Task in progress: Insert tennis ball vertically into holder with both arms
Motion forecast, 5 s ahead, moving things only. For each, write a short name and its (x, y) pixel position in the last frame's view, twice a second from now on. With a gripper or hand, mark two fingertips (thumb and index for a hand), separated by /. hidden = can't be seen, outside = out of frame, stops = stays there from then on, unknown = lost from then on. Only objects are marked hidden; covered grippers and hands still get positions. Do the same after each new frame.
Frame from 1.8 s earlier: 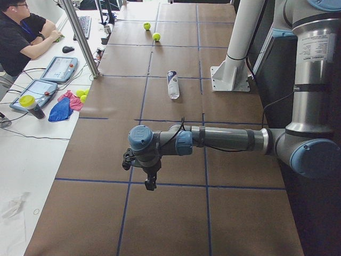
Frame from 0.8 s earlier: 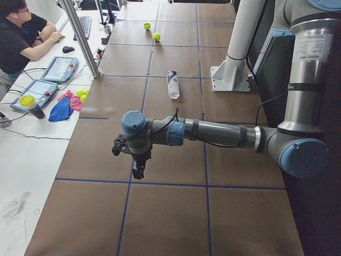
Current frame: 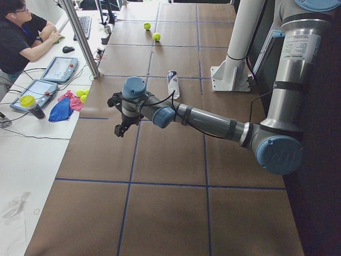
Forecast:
clear tennis ball can: (173, 85) (173, 85) (173, 85) (173, 85) (173, 85) (173, 85) (173, 85) (173, 85) (173, 85) (172, 81) (171, 69)
hand on the left: (60, 34)/(64, 37) (59, 33)/(64, 37) (59, 33)/(64, 37) (58, 33)/(62, 37) (57, 33)/(61, 36) (55, 33)/(59, 36) (55, 33)/(59, 36) (47, 42)/(49, 46) (34, 56)/(34, 61) (23, 67)/(22, 72) (16, 71)/(16, 76)
hand on the right: (31, 45)/(29, 48) (31, 45)/(29, 48) (31, 45)/(29, 48) (31, 45)/(29, 48) (31, 45)/(29, 48) (31, 45)/(29, 48) (31, 45)/(29, 48) (34, 44)/(33, 46) (38, 43)/(40, 43) (41, 42)/(45, 42) outside
robot's left gripper: (122, 135)/(136, 125) (133, 91)/(147, 85) (151, 67)/(164, 63) (162, 65)/(174, 63) (169, 69)/(180, 70) (169, 71)/(181, 72) (168, 74)/(180, 75) (166, 78)/(177, 79) (166, 80)/(177, 81) (166, 80)/(176, 81) (165, 67)/(175, 68)

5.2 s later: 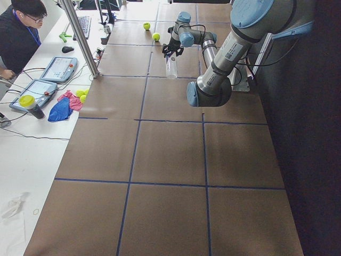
clear tennis ball can: (171, 65) (175, 53) (178, 41) (170, 48) (163, 55) (161, 60) (162, 63) (163, 67) stops
hand on the left: (14, 73)/(14, 77) (17, 72)/(17, 76) (21, 71)/(20, 76) (37, 55)/(39, 59) (54, 39)/(58, 42) (60, 35)/(65, 38) (61, 36)/(65, 40) stops
hand on the right: outside outside (29, 15)/(27, 13) (24, 14)/(22, 10) (19, 12)/(17, 6) (18, 12)/(16, 5) (19, 11)/(16, 6) (19, 11)/(17, 6) (19, 11)/(15, 6) stops
robot's left gripper: (165, 59)/(174, 60) (168, 38)/(179, 38) (171, 30)/(182, 29) (165, 28)/(176, 26) (155, 42)/(165, 39) (154, 55)/(164, 51) (156, 60)/(166, 56) stops
robot's right gripper: (171, 4)/outside (171, 4)/outside (171, 4)/outside (171, 4)/outside (171, 4)/outside (171, 4)/outside (171, 4)/outside (169, 4)/outside (160, 11)/(158, 7) (153, 28)/(151, 23) (153, 36)/(151, 30)

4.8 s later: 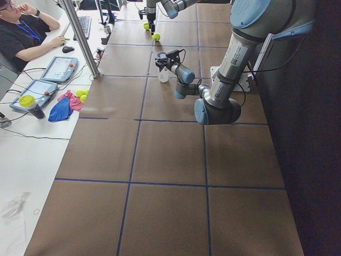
yellow tennis ball: (156, 37) (156, 37) (156, 37) (155, 33) (154, 28) (157, 28) (160, 28) (162, 39) (164, 51) (164, 62) (164, 74)
robot's right gripper: (152, 35)/(150, 29) (154, 37)/(152, 31) (156, 40)/(154, 34) (156, 39)/(154, 35) (154, 31)/(153, 27) (155, 26)/(155, 22) (159, 33)/(161, 30) (160, 48)/(163, 43) (161, 51)/(164, 46) (161, 52)/(164, 45) (159, 50)/(162, 43)

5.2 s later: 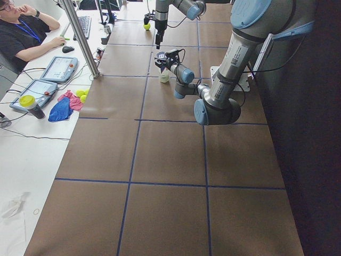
yellow tennis ball: (147, 26) (147, 26) (147, 26) (147, 26) (147, 26) (146, 25) (144, 25) (149, 27) (154, 29) (157, 36) (159, 44)
robot's right gripper: (157, 47)/(160, 41) (148, 32)/(149, 25) (143, 18)/(141, 13) (145, 21)/(141, 16) (149, 26)/(145, 21) (150, 29)/(146, 24) (147, 28)/(144, 24) (145, 26)/(144, 22) (153, 30)/(153, 26) (159, 42)/(160, 38) (161, 51)/(162, 46)

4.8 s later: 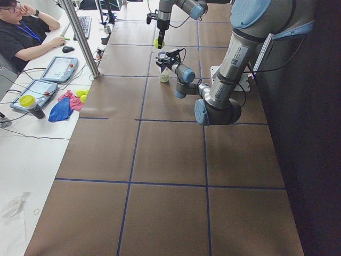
yellow tennis ball: (159, 43) (160, 45) (161, 54) (163, 62) (164, 70) (164, 70) (164, 70) (164, 70) hidden hidden (164, 70)
robot's left gripper: (156, 57)/(166, 54) (156, 57)/(166, 53) (156, 57)/(165, 54) (156, 57)/(165, 54) (155, 57)/(165, 54) (154, 54)/(164, 50) (153, 46)/(165, 42) (143, 43)/(154, 40) (124, 60)/(136, 59) (110, 87)/(122, 83) (117, 129)/(126, 117)
robot's right gripper: (160, 49)/(161, 44) (162, 53)/(163, 48) (163, 54)/(164, 49) (163, 54)/(165, 47) (161, 52)/(163, 44) (150, 37)/(150, 30) (145, 25)/(144, 19) (148, 11)/(145, 5) (159, 1)/outside (170, 1)/outside (173, 2)/outside

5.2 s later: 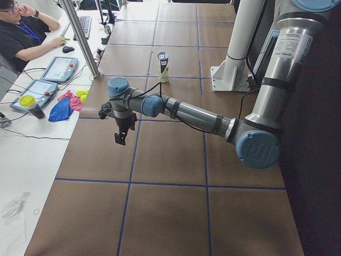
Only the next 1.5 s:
robot's left gripper: (123, 141)/(131, 128) (143, 173)/(149, 156) (152, 185)/(156, 167) (153, 185)/(158, 167)

